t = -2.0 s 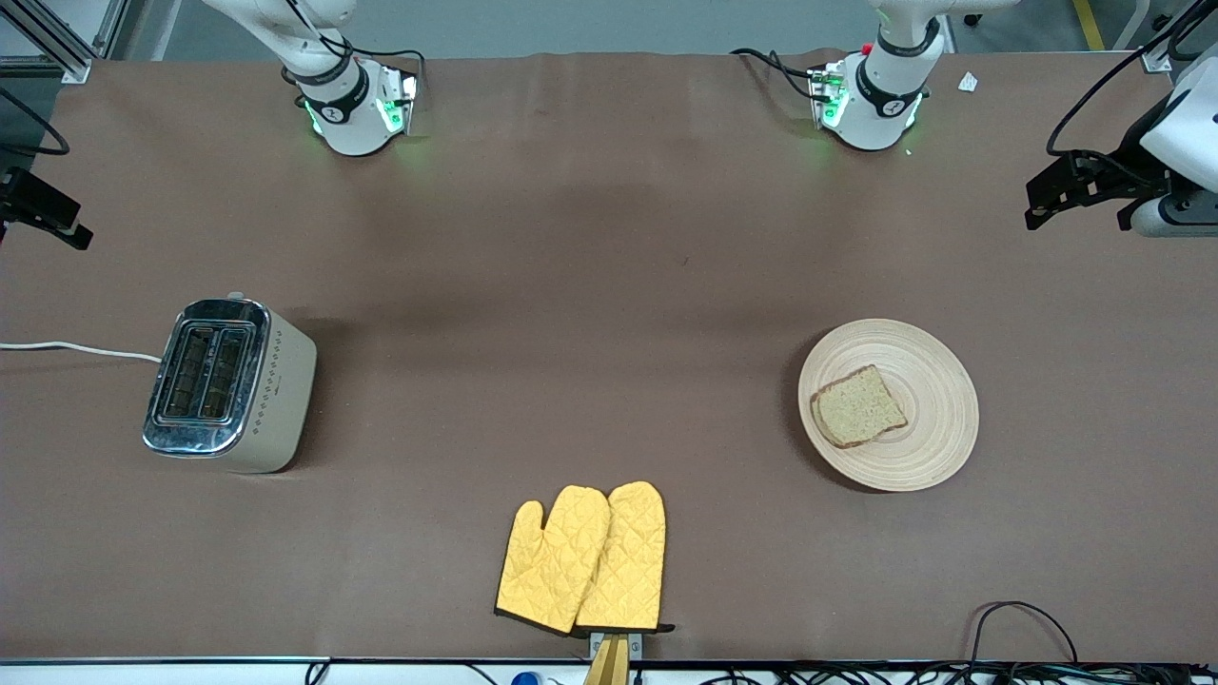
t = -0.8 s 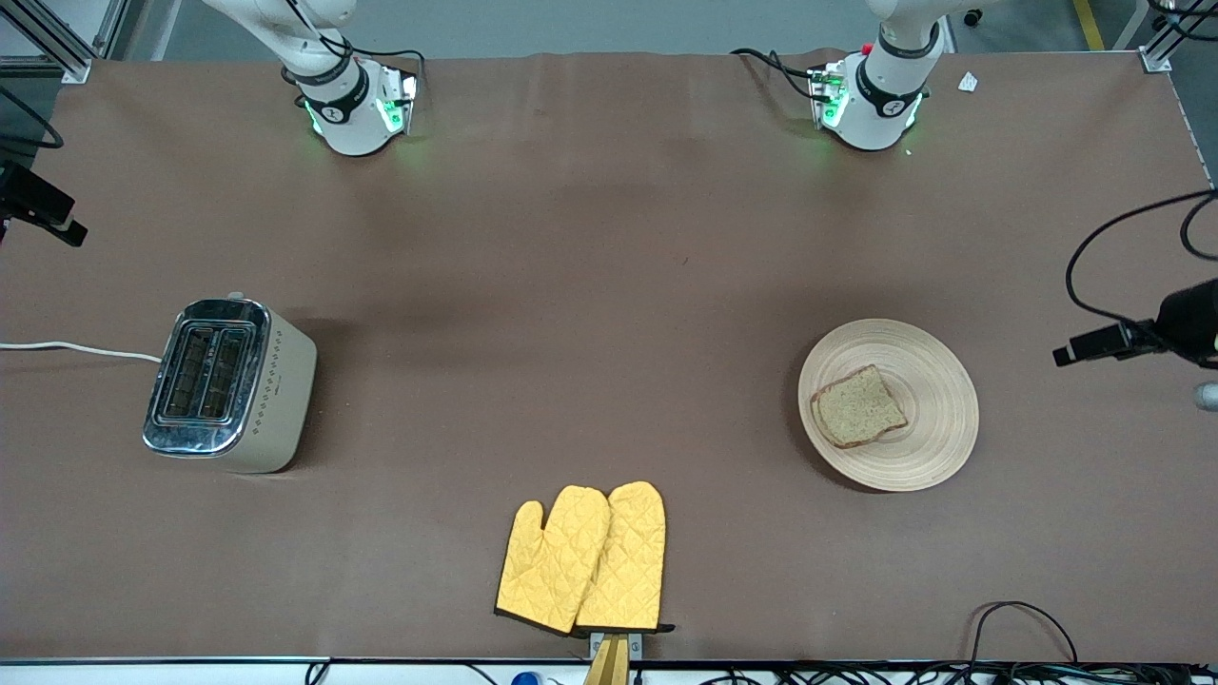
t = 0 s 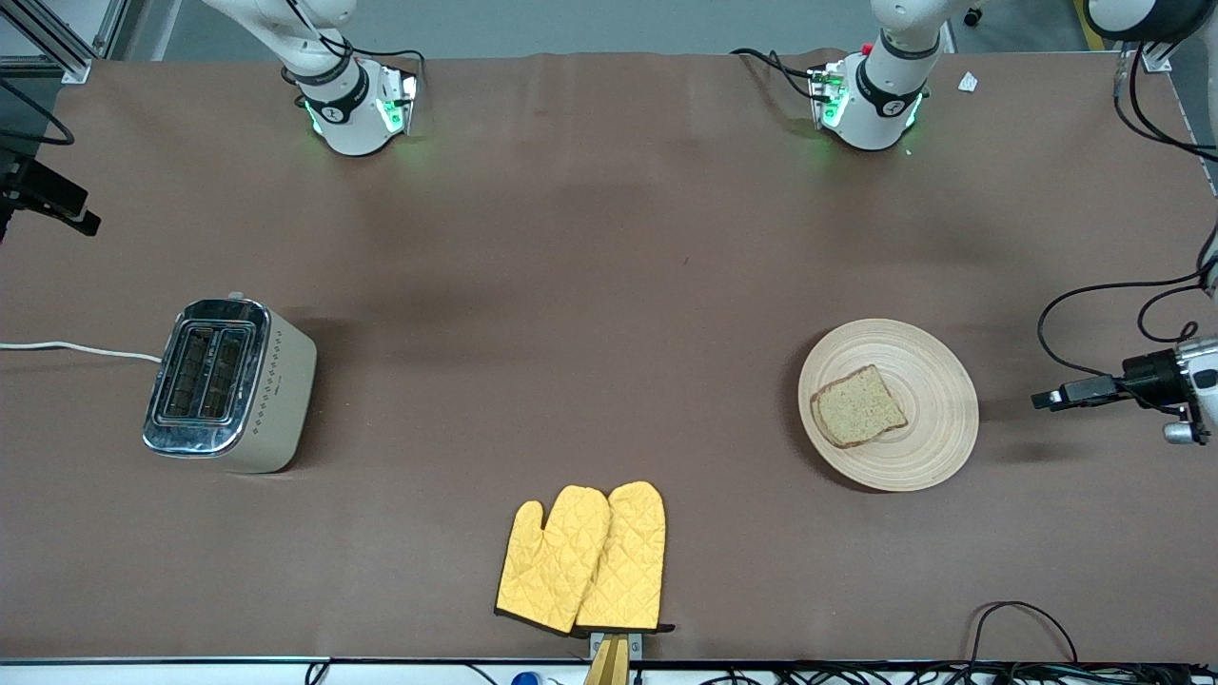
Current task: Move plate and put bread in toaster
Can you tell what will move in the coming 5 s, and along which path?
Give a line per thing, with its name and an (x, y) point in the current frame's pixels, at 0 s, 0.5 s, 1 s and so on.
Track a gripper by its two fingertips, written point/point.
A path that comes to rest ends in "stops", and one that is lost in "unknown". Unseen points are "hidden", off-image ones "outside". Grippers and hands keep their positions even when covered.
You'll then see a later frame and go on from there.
round wooden plate: (889, 403) (889, 403) (889, 403) (889, 403) (885, 403) (868, 400) (815, 395) (717, 370) (617, 360) (553, 351) (531, 344)
slice of bread: (858, 407) (858, 407) (858, 407) (858, 407) (854, 406) (838, 402) (783, 393) (685, 367) (587, 357) (525, 350) (504, 344)
robot's left gripper: (1034, 404)/(1047, 407) (1003, 412)/(1004, 416) (985, 410)/(985, 416) (973, 405)/(972, 409) (967, 402)/(967, 405) (953, 402)/(953, 403) (897, 408)/(898, 410) (796, 392)/(797, 394) (689, 376)/(691, 378) (613, 353)/(616, 354) (607, 360)/(616, 365)
robot's right gripper: (11, 222)/(95, 229) (15, 222)/(98, 229) (18, 223)/(99, 229) (19, 223)/(100, 230) (18, 223)/(100, 229) (19, 223)/(102, 229) (22, 224)/(104, 230) (62, 262)/(139, 264) (179, 336)/(245, 341) (276, 360)/(335, 371) (333, 363)/(388, 371)

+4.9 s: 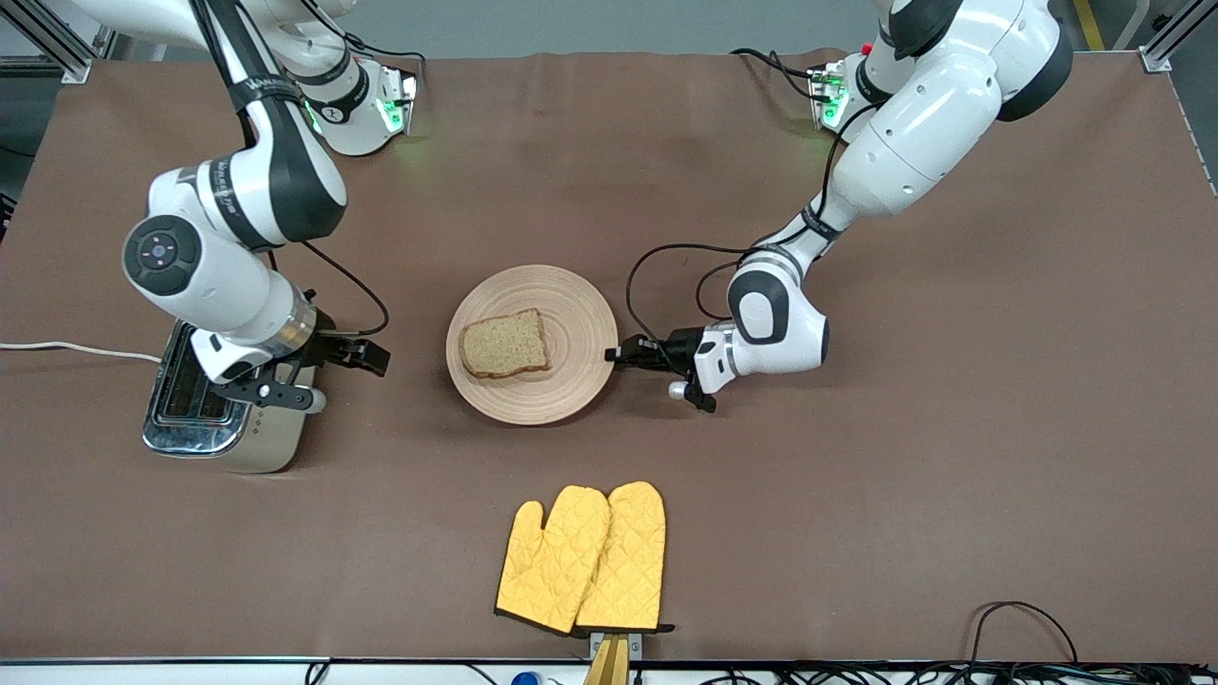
robot's left gripper: (605, 354)/(609, 357) (666, 414)/(685, 420) (752, 475)/(772, 475) (874, 459)/(899, 470) (950, 440)/(990, 449) (963, 365)/(1029, 375) (1012, 301)/(1100, 307) (1081, 219)/(1178, 215) (1078, 207)/(1167, 201) stops
robot's right gripper: (324, 362)/(381, 370) (379, 347)/(433, 352) (436, 351)/(481, 353) (442, 349)/(476, 352) (446, 347)/(474, 350) (454, 343)/(480, 346) (462, 340)/(485, 342) (462, 342)/(483, 343) stops

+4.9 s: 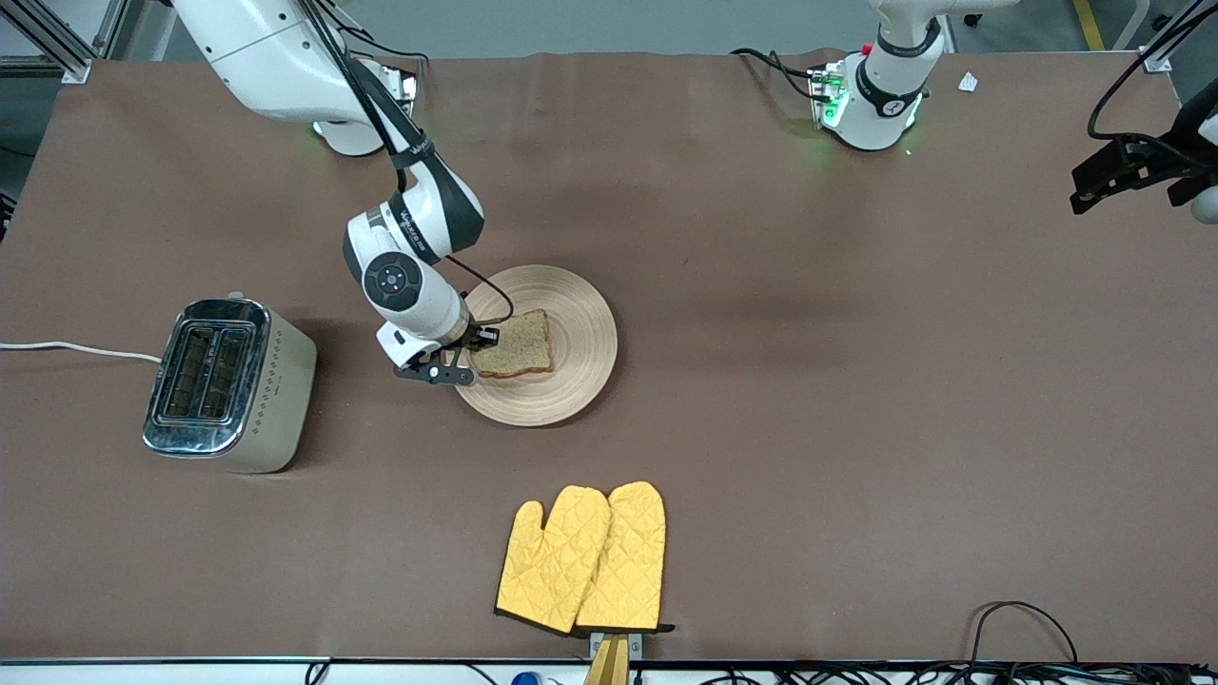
slice of bread: (510, 344) (507, 346) (453, 331) (371, 315) (306, 331) (241, 347) (205, 358) (202, 358) hidden hidden hidden
robot's left gripper: (1078, 206)/(1167, 199) (1079, 205)/(1168, 199) (1079, 205)/(1169, 198) (1078, 205)/(1168, 198) (1064, 202)/(1152, 198) (1049, 201)/(1134, 199) stops
robot's right gripper: (470, 345)/(475, 345) (470, 343)/(471, 343) (426, 324)/(427, 324) (334, 295)/(335, 295) (245, 290)/(246, 290) (180, 306)/(181, 306) (167, 324)/(168, 324) (174, 332)/(175, 332) (154, 331)/(155, 332) stops

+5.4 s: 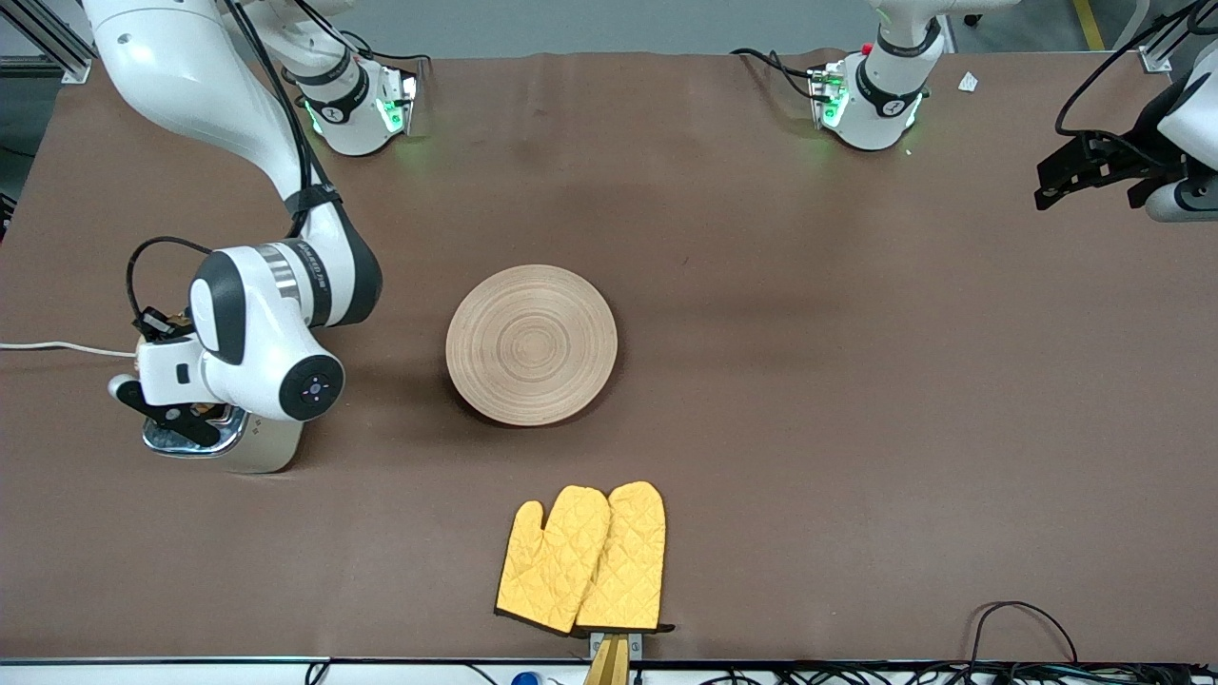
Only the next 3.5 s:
slice of bread: (185, 352) (192, 356) (204, 365) (207, 369) stops
robot's left gripper: (1042, 202)/(1126, 200) (1042, 202)/(1127, 200) (1042, 202)/(1127, 200) (1042, 202)/(1127, 200) (1044, 205)/(1128, 203) (1037, 226)/(1120, 225) stops
robot's right gripper: (154, 335)/(155, 335) (170, 335)/(171, 336) (190, 342)/(191, 343) (210, 338)/(239, 354) (229, 338)/(288, 374) (170, 323)/(238, 359) (110, 282)/(186, 302) (55, 241)/(127, 252)

